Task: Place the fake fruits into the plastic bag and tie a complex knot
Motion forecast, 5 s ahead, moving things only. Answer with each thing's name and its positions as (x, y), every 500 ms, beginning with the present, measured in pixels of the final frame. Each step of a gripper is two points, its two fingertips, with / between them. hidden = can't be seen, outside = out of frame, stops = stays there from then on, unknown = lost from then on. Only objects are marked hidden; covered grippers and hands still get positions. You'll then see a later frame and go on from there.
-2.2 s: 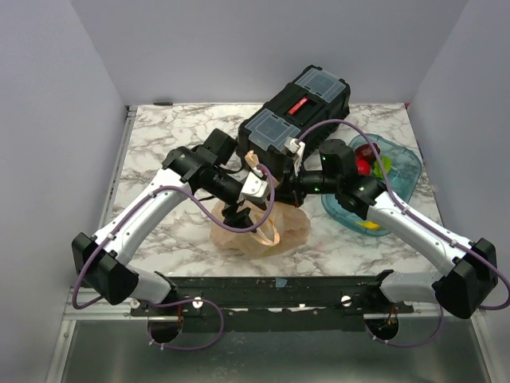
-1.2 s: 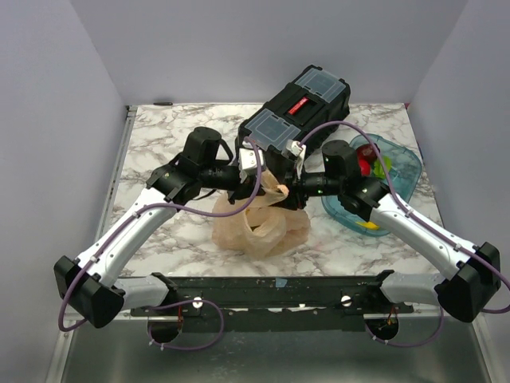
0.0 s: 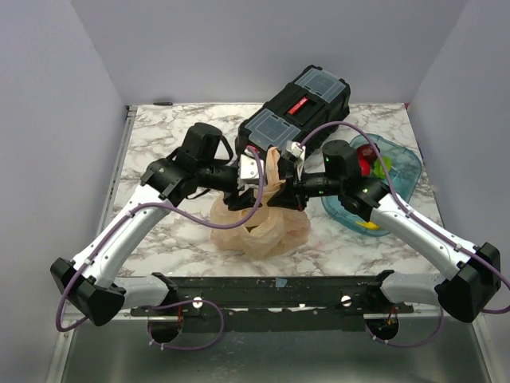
robot's left gripper: (263, 185)/(263, 205) (251, 140)/(257, 166) (268, 150)/(272, 157) (255, 158)/(255, 158) (261, 221)/(262, 221) (259, 186)/(259, 187) (257, 199)/(257, 200) (263, 198)/(263, 198) (259, 199)/(260, 199) (259, 201)/(260, 201) (266, 202)/(267, 202)
robot's right gripper: (267, 202)/(267, 202) (269, 204)/(269, 204) (269, 206)/(269, 206) (267, 197)/(267, 197) (266, 194)/(266, 194) (263, 195)/(263, 195) (260, 189)/(260, 189) (264, 207)/(270, 194) (289, 172)/(297, 163) (269, 218)/(275, 204) (245, 214)/(250, 199)

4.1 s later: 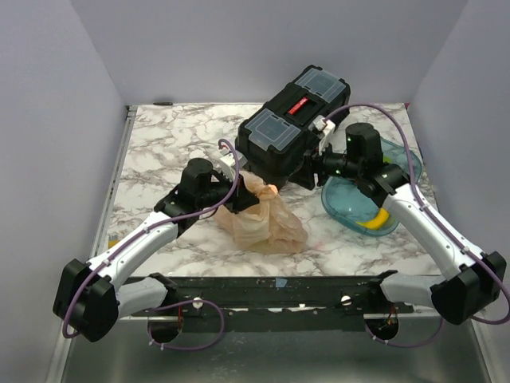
translucent orange plastic bag: (261, 217) (257, 219) (253, 221) stops
robot's left gripper: (259, 200)/(259, 200) (260, 200)/(260, 200) (267, 204)/(267, 204) (270, 207)/(270, 207) (269, 205)/(269, 205) (268, 205)/(268, 205) (268, 199)/(268, 200) stops
robot's right gripper: (288, 178)/(296, 169) (265, 223)/(271, 208) (243, 214)/(249, 200) (256, 209)/(262, 194) (278, 192)/(284, 184) (265, 203)/(272, 193) (256, 209)/(259, 202) (261, 214)/(266, 206) (252, 212)/(254, 206) (262, 207)/(266, 196) (275, 205)/(280, 196)

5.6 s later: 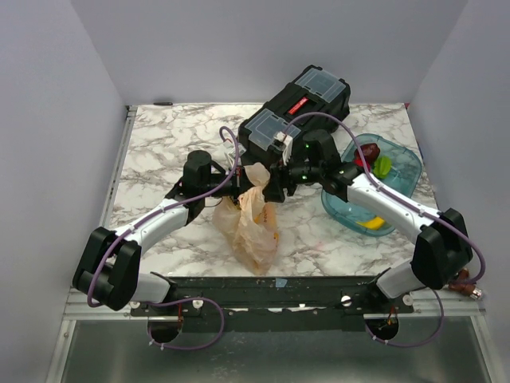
robot's left gripper: (269, 198)/(269, 198) (270, 199)/(270, 199) (270, 200)/(270, 200) (270, 200)/(270, 200) (270, 200)/(270, 200) (245, 190)/(251, 196) (230, 192)/(236, 204) (244, 195)/(249, 205) (246, 194)/(246, 194) (219, 192)/(219, 193) (216, 199)/(216, 199)
robot's right gripper: (257, 198)/(263, 188) (264, 196)/(271, 184) (278, 205)/(281, 199) (270, 203)/(273, 198) (270, 202)/(270, 202) (272, 199)/(272, 199) (273, 199)/(273, 199) (271, 201)/(271, 201) (273, 199)/(273, 199) (289, 200)/(289, 200) (291, 205)/(292, 205)

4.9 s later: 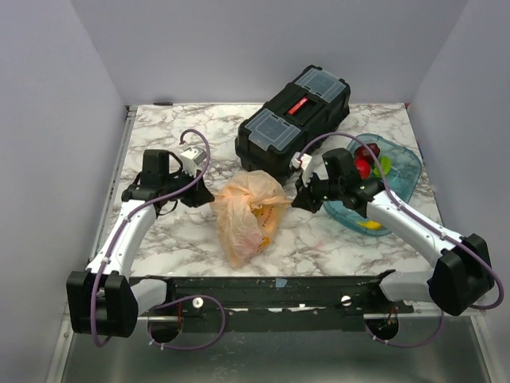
robot's left gripper: (213, 197)/(214, 197) (220, 199)/(220, 199) (220, 199)/(220, 199) (220, 198)/(221, 199) (220, 198)/(221, 199) (221, 198)/(221, 199) (221, 197)/(221, 198) (221, 194)/(221, 194) (219, 192)/(220, 192) (187, 182)/(187, 182) (185, 192)/(185, 192)
robot's right gripper: (293, 203)/(293, 203) (281, 217)/(288, 202) (277, 207)/(287, 187) (275, 214)/(278, 202) (280, 223)/(284, 209) (280, 237)/(284, 220) (268, 217)/(272, 202) (271, 220)/(276, 205) (276, 209)/(276, 209) (301, 205)/(301, 205) (305, 203)/(305, 203)

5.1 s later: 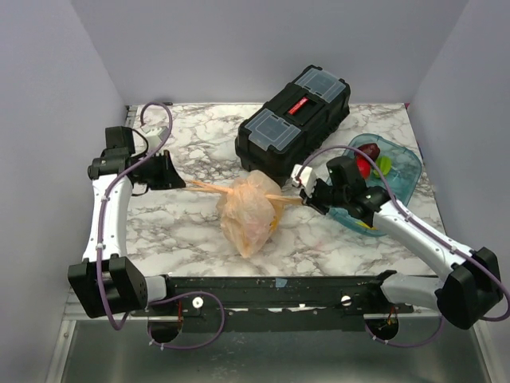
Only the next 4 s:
robot's left gripper: (182, 184)/(183, 184) (192, 204)/(192, 205) (191, 182)/(203, 198) (211, 202)/(212, 203) (193, 191)/(193, 191) (194, 210)/(194, 210) (185, 186)/(197, 204) (188, 130)/(208, 150) (144, 140)/(171, 142)
robot's right gripper: (306, 201)/(306, 201) (309, 215)/(310, 212) (295, 215)/(301, 195) (293, 219)/(293, 219) (301, 202)/(301, 202) (301, 209)/(301, 209) (303, 205)/(313, 186) (297, 148)/(315, 129) (353, 142)/(376, 141)

